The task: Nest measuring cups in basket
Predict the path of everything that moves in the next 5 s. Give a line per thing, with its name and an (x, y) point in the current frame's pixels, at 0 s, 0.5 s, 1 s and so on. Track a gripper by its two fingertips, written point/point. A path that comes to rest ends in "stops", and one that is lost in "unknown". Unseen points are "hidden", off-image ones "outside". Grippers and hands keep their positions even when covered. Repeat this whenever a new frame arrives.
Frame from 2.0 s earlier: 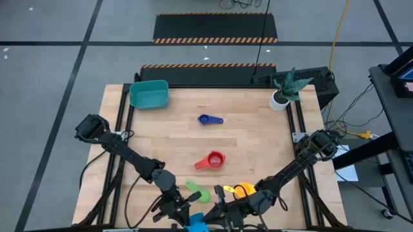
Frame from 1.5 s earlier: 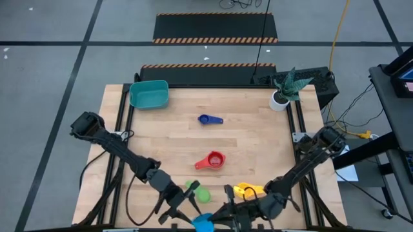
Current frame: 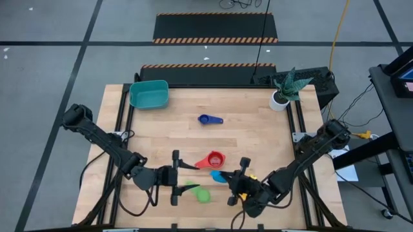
light blue measuring cup: (219, 177) (217, 175) (217, 177) (217, 179) (215, 182) (214, 185) (215, 194) (215, 200) (215, 199) (217, 196) (217, 195)
robot's left gripper: (200, 169)/(200, 184) (200, 170)/(200, 185) (214, 169)/(215, 183) (212, 169)/(212, 174) (213, 170)/(213, 170) (210, 178)/(210, 178) (211, 187)/(210, 188) (210, 196)/(210, 197) (212, 194)/(212, 195) (213, 193)/(211, 195) (211, 188)/(207, 198)
robot's right gripper: (220, 172)/(220, 172) (219, 170)/(219, 170) (219, 172)/(219, 172) (219, 173)/(219, 173) (218, 173)/(218, 173) (223, 186)/(224, 179) (230, 200)/(230, 193) (228, 208)/(225, 197) (225, 206)/(223, 199) (224, 205)/(223, 205) (225, 204)/(225, 204)

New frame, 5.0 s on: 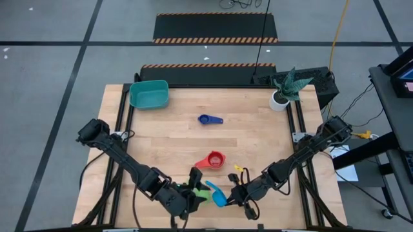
light blue measuring cup: (217, 195) (219, 198) (220, 201) (221, 204) (221, 204) (221, 204) (221, 204) (213, 194) (205, 177) (208, 163) (209, 161)
robot's left gripper: (211, 188)/(207, 198) (210, 183)/(209, 188) (213, 185)/(212, 190) (216, 188)/(214, 193) (217, 189)/(215, 194) (216, 191)/(215, 196) (215, 193)/(215, 194) (204, 185)/(204, 185) (197, 174)/(197, 174) (202, 160)/(202, 160) (206, 156)/(206, 157)
robot's right gripper: (225, 204)/(225, 204) (227, 206)/(227, 206) (228, 208)/(228, 208) (230, 213)/(230, 213) (230, 213)/(230, 213) (230, 213)/(230, 213) (230, 213)/(230, 212) (227, 205)/(225, 199) (230, 192)/(230, 186) (234, 191)/(233, 185) (233, 189)/(233, 183)

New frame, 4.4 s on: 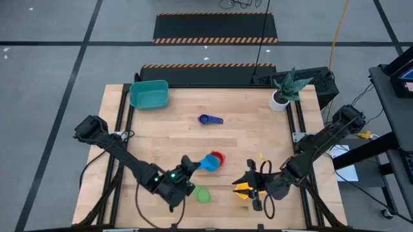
robot's left gripper: (201, 163)/(201, 163) (206, 157)/(206, 157) (205, 158)/(205, 158) (205, 160)/(204, 161) (203, 161)/(203, 161) (204, 155)/(204, 156) (205, 159)/(205, 159) (203, 158)/(202, 161) (201, 163)/(199, 167) (188, 163)/(186, 169) (189, 166)/(189, 173)

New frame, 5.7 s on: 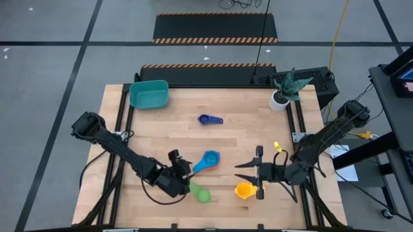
robot's left gripper: (192, 163)/(195, 174) (197, 159)/(203, 173) (199, 160)/(203, 168) (201, 155)/(203, 162) (200, 150)/(203, 162) (199, 146)/(202, 160) (196, 160)/(198, 174) (191, 178)/(192, 194) (188, 184)/(188, 200) (191, 178)/(191, 194) (197, 165)/(198, 180)
robot's right gripper: (235, 174)/(235, 168) (238, 170)/(238, 163) (242, 166)/(243, 160) (243, 165)/(244, 159) (244, 171)/(244, 164) (240, 179)/(241, 173) (230, 190)/(231, 185) (234, 198)/(234, 192) (245, 197)/(246, 189) (253, 196)/(255, 183) (258, 193)/(259, 180)

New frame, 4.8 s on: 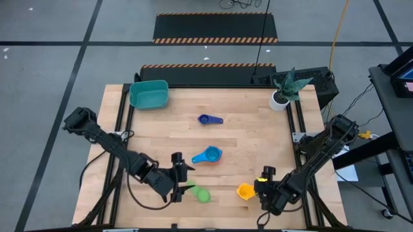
yellow measuring cup: (250, 191) (249, 188) (249, 187) (245, 191) (236, 194) (230, 193) stops
robot's left gripper: (195, 170)/(195, 185) (199, 161)/(200, 176) (201, 157)/(202, 172) (204, 159)/(204, 174) (206, 178)/(203, 190) (213, 187)/(210, 194) (217, 189)/(214, 195) (218, 186)/(215, 192) (218, 191)/(216, 194) stops
robot's right gripper: (257, 193)/(258, 180) (258, 193)/(258, 182) (257, 191)/(257, 186) (254, 196)/(254, 191) (244, 201)/(242, 195) (238, 200)/(236, 194) stops

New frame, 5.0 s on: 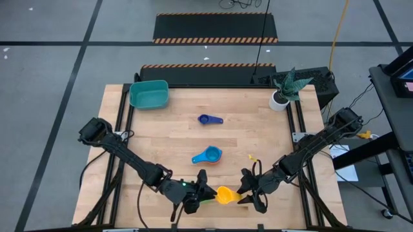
yellow measuring cup: (229, 196) (229, 196) (230, 195) (230, 196) (230, 196) (227, 188) (224, 177) (224, 169) (224, 169) (226, 171) (233, 176)
robot's left gripper: (217, 194)/(215, 197) (217, 193)/(215, 197) (220, 192)/(218, 195) (220, 192)/(218, 195) (219, 194)/(219, 194) (216, 187)/(216, 187) (214, 174)/(214, 174) (216, 165)/(216, 166) (214, 165)/(214, 166) (216, 166)/(216, 170) (209, 157)/(211, 172)
robot's right gripper: (237, 203)/(236, 197) (237, 203)/(236, 197) (237, 202)/(236, 196) (238, 203)/(236, 197) (237, 203)/(236, 196) (237, 196)/(235, 186) (234, 179)/(235, 169) (229, 168)/(231, 158) (227, 166)/(228, 160) (228, 167)/(228, 167) (237, 172)/(237, 172)

